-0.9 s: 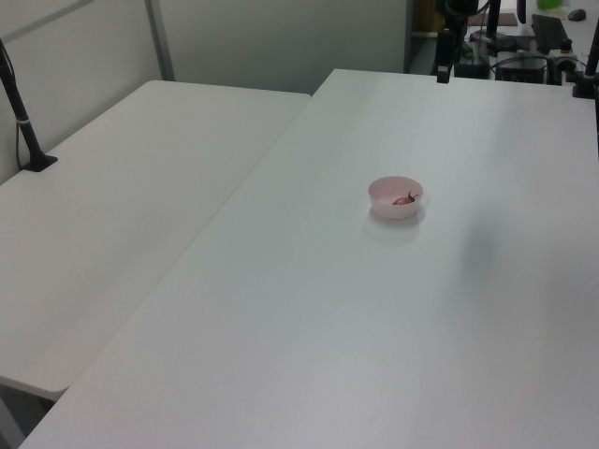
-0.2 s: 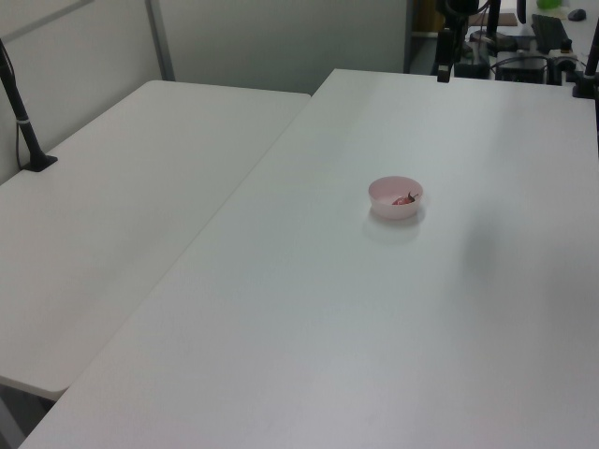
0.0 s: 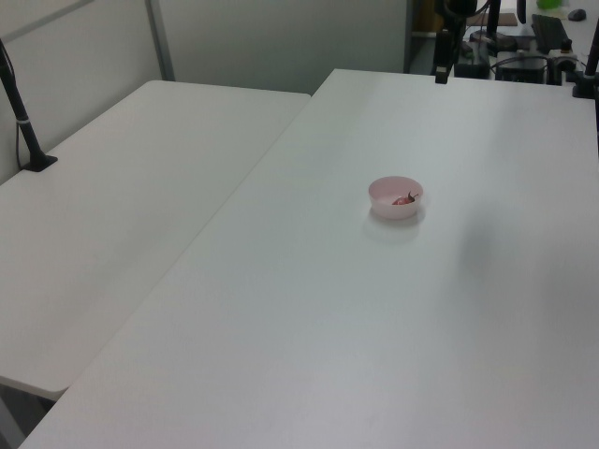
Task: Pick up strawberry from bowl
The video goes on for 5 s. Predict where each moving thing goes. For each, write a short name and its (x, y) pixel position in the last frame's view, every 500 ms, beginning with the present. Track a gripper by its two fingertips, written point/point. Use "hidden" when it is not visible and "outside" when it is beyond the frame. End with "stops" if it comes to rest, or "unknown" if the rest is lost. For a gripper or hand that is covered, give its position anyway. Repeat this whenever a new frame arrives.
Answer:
red strawberry: (403, 204) (403, 204) (403, 204) (403, 204) (403, 204) (401, 202) (399, 200) (397, 196) (396, 179) (406, 143) (431, 120)
gripper: (451, 65)/(441, 84) (409, 122)/(407, 143) (411, 152)/(409, 172) (405, 175)/(403, 195) (405, 186)/(403, 205) (407, 197)/(406, 210) (406, 198)/(406, 209) (404, 194)/(404, 205) (401, 179)/(400, 189) (415, 135)/(414, 144) (441, 121)/(441, 130)

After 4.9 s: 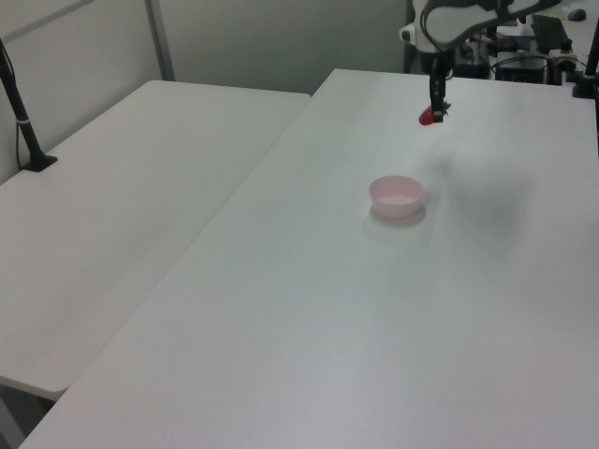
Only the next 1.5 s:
red strawberry: (432, 115) (427, 145) stops
gripper: (440, 115)/(439, 123) (434, 142)/(434, 152) (429, 114)/(424, 135) (433, 62)/(422, 82)

